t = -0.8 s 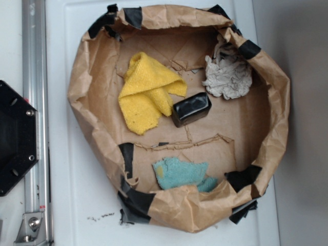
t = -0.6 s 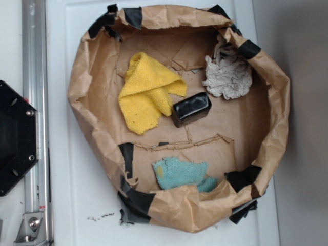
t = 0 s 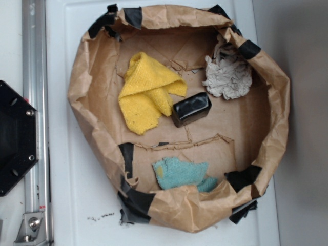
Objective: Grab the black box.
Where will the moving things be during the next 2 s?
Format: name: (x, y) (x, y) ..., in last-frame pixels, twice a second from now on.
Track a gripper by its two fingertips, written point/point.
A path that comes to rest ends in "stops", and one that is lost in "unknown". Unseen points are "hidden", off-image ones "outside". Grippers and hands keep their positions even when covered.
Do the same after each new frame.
robot gripper: outside outside (192, 133)/(169, 67) (195, 136)/(176, 72) (199, 131)/(188, 86)

